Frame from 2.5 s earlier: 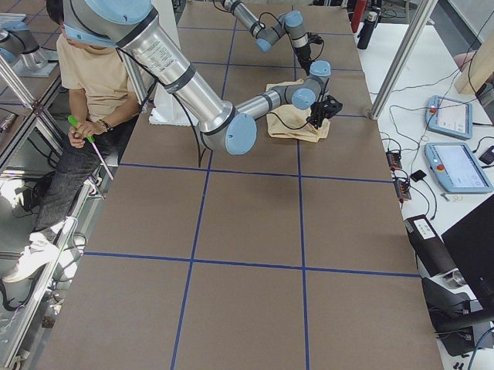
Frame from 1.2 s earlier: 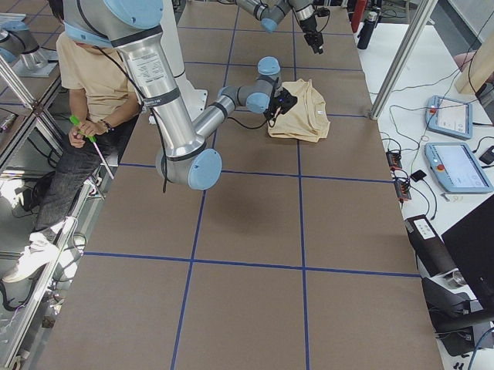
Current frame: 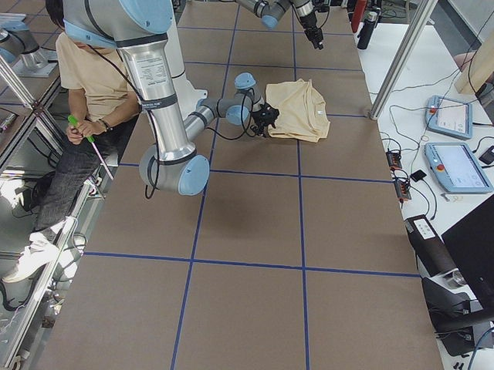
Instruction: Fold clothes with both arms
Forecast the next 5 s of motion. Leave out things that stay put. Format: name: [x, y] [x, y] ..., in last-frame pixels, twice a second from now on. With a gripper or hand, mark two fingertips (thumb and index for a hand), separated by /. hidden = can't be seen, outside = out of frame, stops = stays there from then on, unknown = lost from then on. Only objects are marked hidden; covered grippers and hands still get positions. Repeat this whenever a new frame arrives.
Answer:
pale yellow shirt: [298, 111] [298, 111] [296, 112] [267, 119] [250, 123] [248, 124] stops
robot's left gripper: [317, 49]/[321, 50] [317, 50]/[321, 51] [317, 51]/[321, 52] [317, 51]/[321, 52] [314, 53]/[318, 54] [294, 60]/[298, 61] [262, 81]/[265, 85] [255, 88]/[257, 92] [255, 90]/[256, 93] stops
robot's right gripper: [274, 128]/[265, 137] [274, 132]/[270, 136] [274, 131]/[273, 131] [232, 121]/[232, 121] [200, 118]/[200, 118] [214, 111]/[203, 120] [248, 105]/[234, 116] [258, 110]/[244, 121] [259, 111]/[245, 121] stops

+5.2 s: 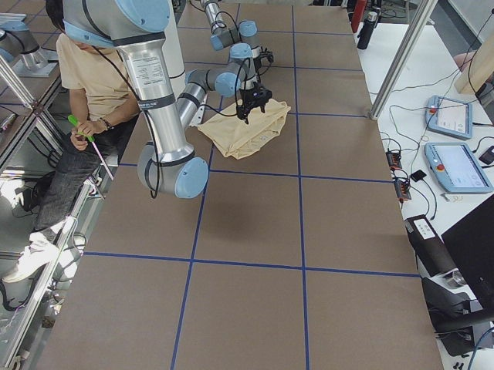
pale yellow shirt: [245, 125] [255, 120] [266, 114] [274, 110] stops
hand on the right: [78, 124]/[76, 134] [78, 124]/[75, 133] [77, 124]/[74, 132] [77, 123]/[73, 132] [77, 123]/[74, 131] [77, 123]/[74, 131] [78, 123]/[75, 132] [78, 124]/[75, 133] [78, 124]/[75, 134] [70, 118]/[68, 130] [68, 117]/[66, 129]
robot's left gripper: [259, 91]/[259, 91] [288, 86]/[288, 86] [311, 87]/[312, 87] [308, 79]/[309, 82] [293, 65]/[294, 67] [274, 50]/[274, 52] stops
robot's right gripper: [263, 113]/[248, 124] [265, 113]/[250, 124] [267, 112]/[252, 122] [267, 100]/[253, 112] [253, 98]/[246, 112] [241, 104]/[244, 116] [242, 103]/[245, 108] [240, 110]/[243, 113] [238, 112]/[241, 115] [237, 114]/[239, 116] [237, 116]/[237, 116]

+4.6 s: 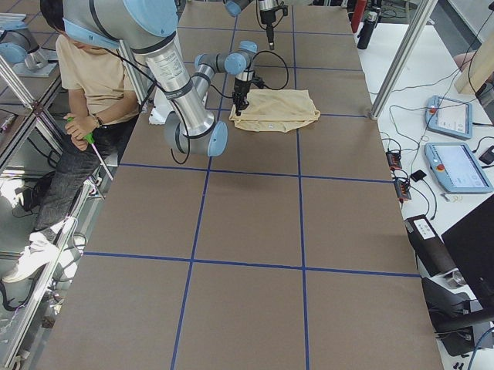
hand on the left: [82, 138]/[86, 145] [80, 135]/[84, 142] [78, 133]/[82, 139] [78, 132]/[82, 138] [78, 132]/[82, 138] [79, 134]/[83, 140] [78, 126]/[82, 133] [78, 119]/[82, 126] [77, 115]/[81, 121] stops
robot's right gripper: [237, 115]/[238, 116] [236, 118]/[236, 118] [228, 125]/[228, 125] [236, 122]/[237, 126] [242, 118]/[236, 126] [244, 114]/[233, 120] [245, 116]/[232, 120] [245, 119]/[232, 122] [240, 121]/[228, 124] stops

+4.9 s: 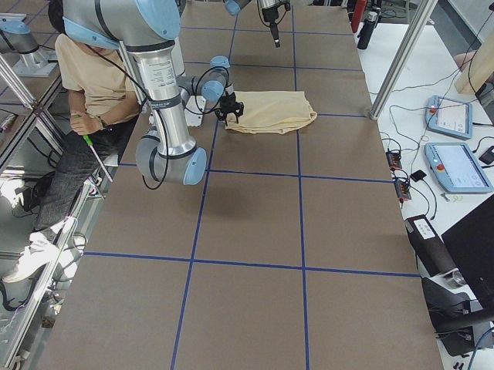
green-handled rod: [90, 148] [90, 148] [90, 148] [90, 148] [91, 152] [88, 164] [83, 181] [82, 184] [83, 179] [85, 172] [88, 164]
hand on the left: [79, 114]/[82, 121] [78, 114]/[81, 121] [78, 113]/[81, 120] [79, 113]/[82, 120] [78, 115]/[80, 125] [78, 121]/[79, 133] [76, 132]/[77, 142] [75, 134]/[76, 144] [76, 130]/[77, 140] [76, 125]/[78, 136] [76, 121]/[79, 131]

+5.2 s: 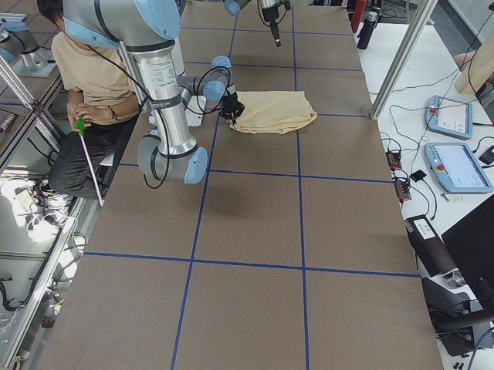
green-handled rod: [90, 160] [91, 159] [93, 156] [94, 153] [96, 151] [95, 148] [95, 147] stops
hand on the left: [76, 119]/[79, 129] [78, 117]/[81, 128] [78, 118]/[82, 129] [79, 119]/[82, 130] [79, 120]/[82, 130] [78, 117]/[80, 127] [79, 116]/[81, 125] [82, 116]/[83, 125] [84, 116]/[86, 125] stops
hand on the right: [77, 107]/[74, 116] [79, 105]/[76, 114] [79, 106]/[76, 116] [78, 108]/[75, 117] [78, 110]/[74, 119] [80, 113]/[76, 122] [81, 115]/[78, 125] [83, 116]/[80, 127] stops
robot's left gripper: [278, 44]/[279, 47] [277, 45]/[279, 48] [270, 51]/[274, 53] [266, 55]/[271, 57] [265, 55]/[271, 57] [266, 56]/[272, 57] [266, 56]/[272, 57] [266, 56]/[272, 57] [265, 56]/[271, 58] [258, 64]/[265, 66] [238, 78]/[245, 80]
robot's right gripper: [235, 124]/[235, 124] [236, 120]/[235, 120] [232, 120]/[231, 120] [227, 122]/[226, 122] [234, 123]/[226, 125] [235, 122]/[222, 125] [234, 123]/[222, 126] [231, 125]/[228, 126] [232, 123]/[231, 123] stops

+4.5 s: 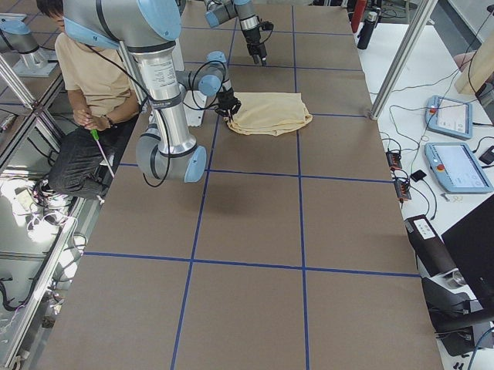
pale yellow shirt: [268, 113] [268, 113] [268, 113] [268, 113] [270, 112] [272, 111] [275, 110] [280, 110] [285, 110] [287, 111] [290, 111]
hand on the left: [87, 116]/[90, 124] [85, 115]/[88, 124] [83, 115]/[86, 124] [81, 115]/[84, 123] stops
robot's left gripper: [258, 65]/[265, 66] [237, 79]/[245, 80] [229, 87]/[236, 90] [228, 92]/[234, 95] [231, 94]/[231, 94] [235, 82]/[235, 82] [258, 72]/[258, 72] [275, 73]/[275, 73] [291, 75]/[292, 75] [300, 83]/[300, 83] [303, 88]/[304, 88]
robot's right gripper: [232, 121]/[231, 122] [231, 121]/[230, 122] [231, 121]/[231, 122] [232, 121]/[231, 122] [232, 121]/[232, 121] [237, 114]/[236, 114] [253, 110]/[252, 110] [272, 107]/[271, 108] [291, 110]/[290, 110] [301, 116]/[300, 116] [304, 120]/[303, 120]

